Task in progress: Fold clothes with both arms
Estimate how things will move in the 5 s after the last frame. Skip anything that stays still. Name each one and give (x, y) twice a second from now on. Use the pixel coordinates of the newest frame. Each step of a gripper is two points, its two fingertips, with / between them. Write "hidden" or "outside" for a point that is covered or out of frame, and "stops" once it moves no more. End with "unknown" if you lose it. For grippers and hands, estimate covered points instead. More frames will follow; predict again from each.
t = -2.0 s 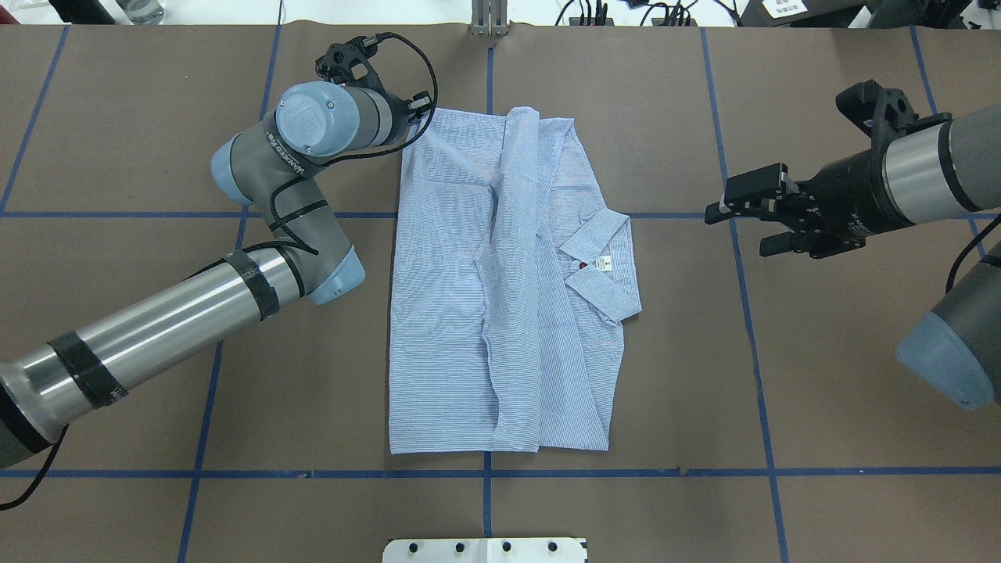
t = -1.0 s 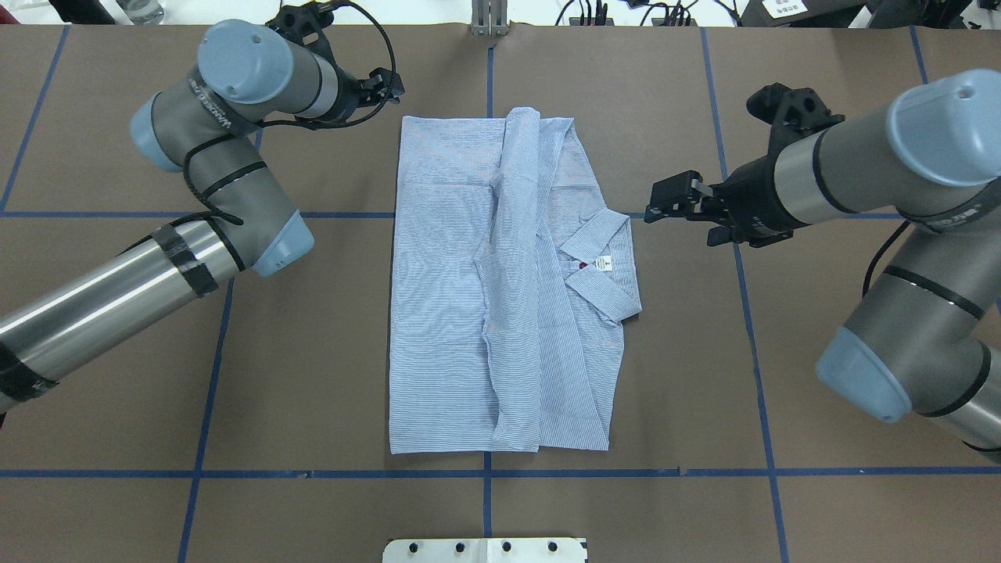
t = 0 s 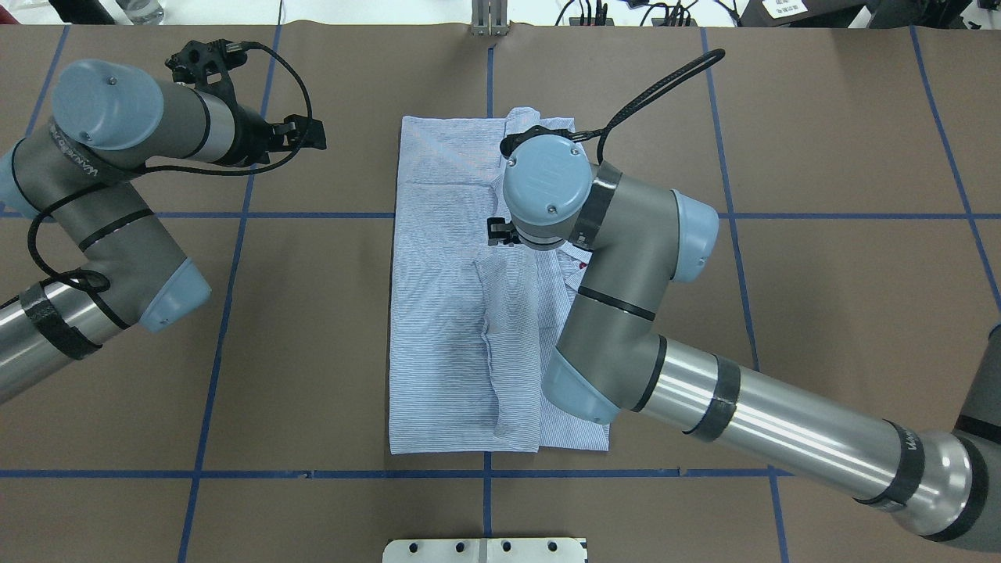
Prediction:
robot's right gripper: (513, 240)/(572, 234) (481, 242)/(536, 233) (485, 262)/(540, 253) (507, 275)/(560, 264) (573, 283)/(629, 269) (584, 264)/(642, 249) (540, 290)/(596, 271) (535, 316)/(588, 294) (531, 319)/(584, 297) (537, 320)/(589, 298) (555, 303)/(608, 282)

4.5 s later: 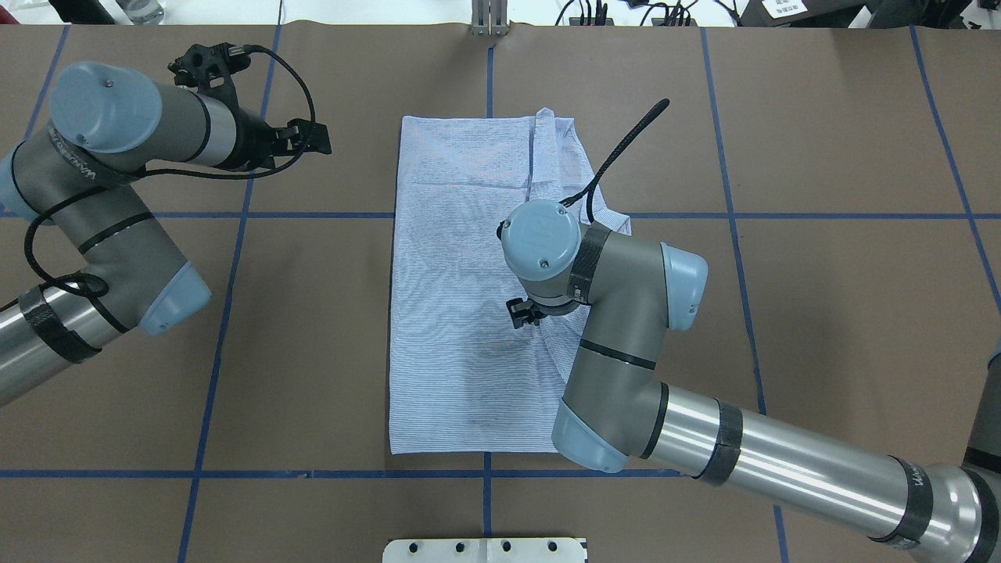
robot's left gripper: (276, 161)/(327, 148) (277, 160)/(329, 147) (279, 159)/(331, 146) (280, 159)/(332, 146) (282, 159)/(334, 146) (316, 216)/(366, 194) (359, 353)/(413, 326) (373, 419)/(426, 387) (374, 448)/(425, 419) (381, 465)/(427, 438) (385, 461)/(424, 438)
robot's right gripper: (538, 319)/(590, 297) (557, 302)/(610, 281) (599, 288)/(653, 269) (660, 304)/(718, 285) (637, 301)/(697, 282) (618, 316)/(684, 304) (626, 331)/(695, 324) (621, 358)/(689, 349) stops

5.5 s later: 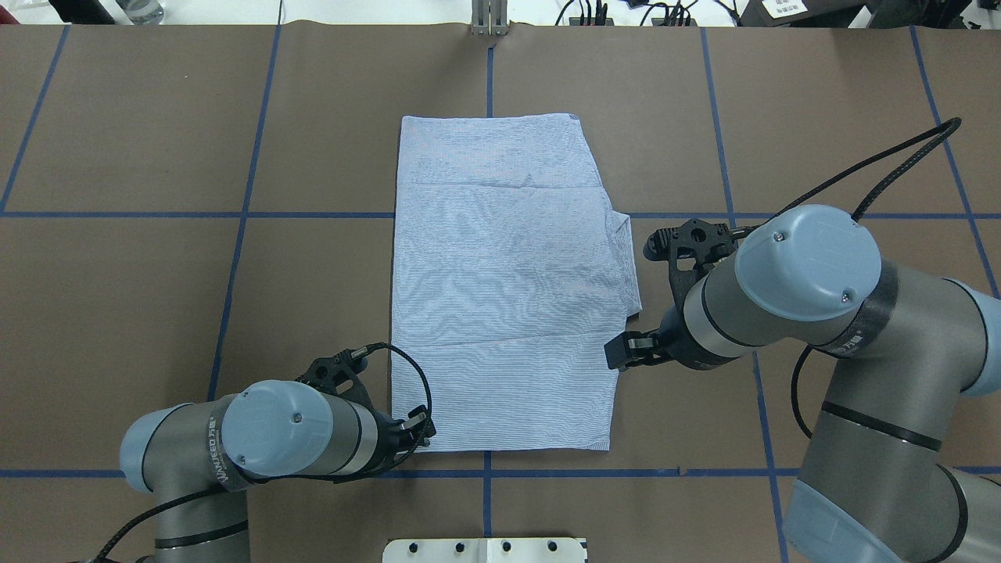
robot's left gripper: (394, 457)/(425, 438) (394, 454)/(426, 436) (404, 446)/(418, 438) (413, 429)/(414, 428) (416, 417)/(417, 416) (415, 414)/(416, 413) (414, 409)/(415, 408) stops
robot's right gripper: (622, 363)/(689, 355) (622, 363)/(689, 355) (622, 364)/(689, 355) (617, 361)/(685, 356) (592, 380)/(659, 385) (571, 398)/(633, 424) (559, 407)/(615, 438) (560, 418)/(615, 449) (564, 424)/(618, 454) stops

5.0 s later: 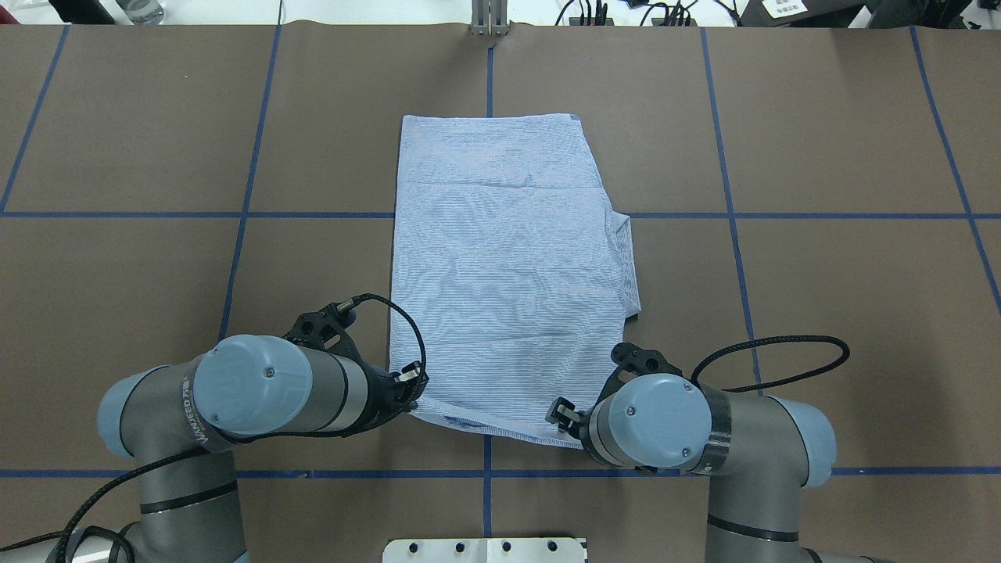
light blue striped shirt: (507, 281) (507, 281) (507, 281) (507, 281) (507, 281) (507, 281) (507, 281) (507, 282) (503, 300) (493, 351) (483, 400)
robot's left gripper: (411, 402)/(412, 401) (410, 400)/(411, 400) (410, 399)/(411, 399) (410, 399)/(411, 399) (410, 399)/(411, 398) (410, 398)/(410, 398) (409, 395)/(409, 394) (409, 396)/(410, 395) (405, 422)/(406, 421) (395, 483)/(396, 482) (372, 549)/(373, 548)
robot's right gripper: (565, 426)/(615, 453) (561, 423)/(606, 448) (554, 419)/(598, 443) (553, 417)/(601, 443) (553, 416)/(599, 442) (559, 420)/(590, 437) (568, 419)/(569, 420) (567, 418)/(568, 419) (566, 448)/(568, 449) (593, 478)/(595, 479) (616, 518)/(618, 519)

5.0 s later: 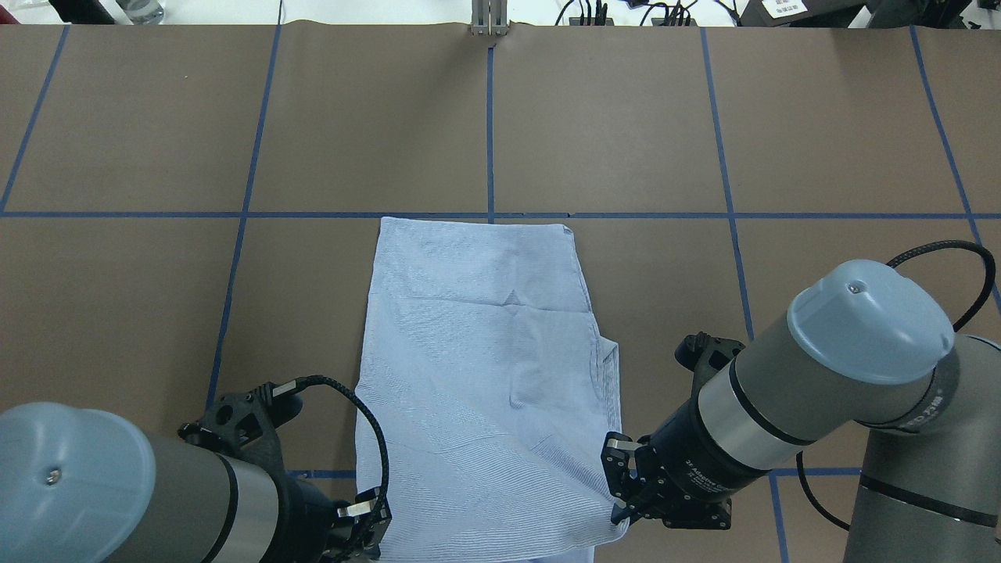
light blue striped shirt: (483, 400) (484, 391) (485, 382) (483, 367) (480, 349) (479, 331) (480, 314) (481, 297) stops
robot's left gripper: (374, 544)/(375, 544) (368, 561)/(370, 561) (387, 442)/(388, 441) (401, 339)/(402, 338) (400, 272)/(401, 271) (400, 242)/(401, 242) (402, 221)/(403, 221) (409, 210)/(410, 210) (414, 201)/(415, 200) (392, 193)/(430, 169) (379, 186)/(425, 156)
robot's right gripper: (616, 515)/(618, 516) (610, 514)/(612, 515) (574, 453)/(576, 454) (581, 393)/(583, 394) (564, 325)/(566, 325) (567, 270)/(569, 271) (554, 249)/(556, 250) (560, 243)/(562, 243) (557, 235)/(571, 242) (532, 204)/(581, 229) (505, 213)/(561, 227)

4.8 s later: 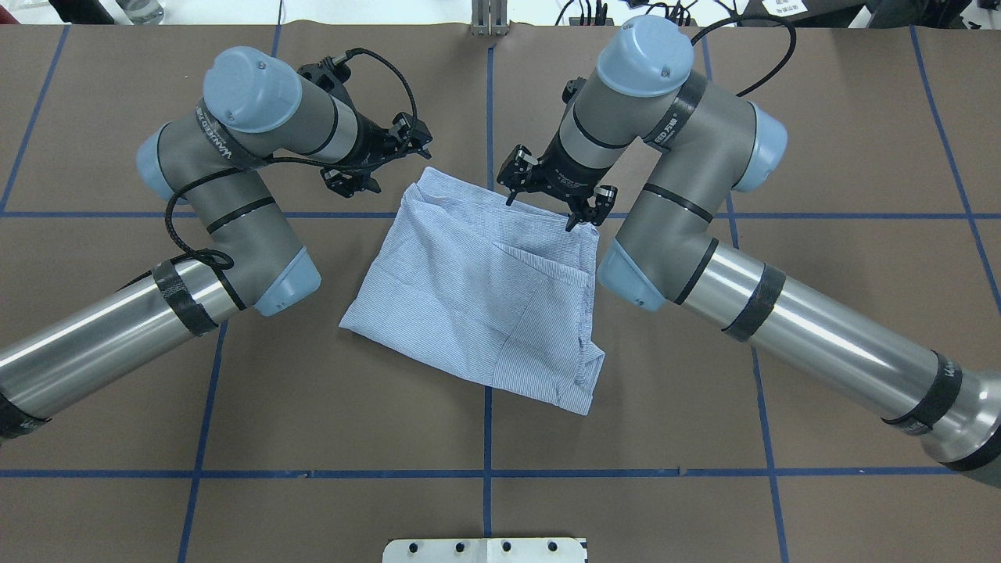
light blue striped shirt: (482, 291) (482, 291) (482, 291) (482, 291) (482, 291) (482, 291) (488, 285) (498, 275) stops
robot's left gripper: (380, 185)/(426, 155) (377, 184)/(423, 154) (365, 177)/(412, 148) (364, 177)/(411, 147) (363, 174)/(410, 145) (361, 171)/(408, 142) (360, 169)/(406, 139) (358, 168)/(405, 137) (358, 167)/(405, 137) (343, 170)/(390, 140) (239, 163)/(292, 147)
robot's right gripper: (512, 203)/(566, 226) (505, 226)/(559, 224) (517, 243)/(562, 230) (520, 258)/(558, 244) (529, 270)/(543, 264) (536, 268)/(537, 267) (543, 240)/(544, 239) (559, 229)/(559, 229) (550, 228)/(577, 220) (565, 196)/(616, 186) (648, 163)/(706, 156)

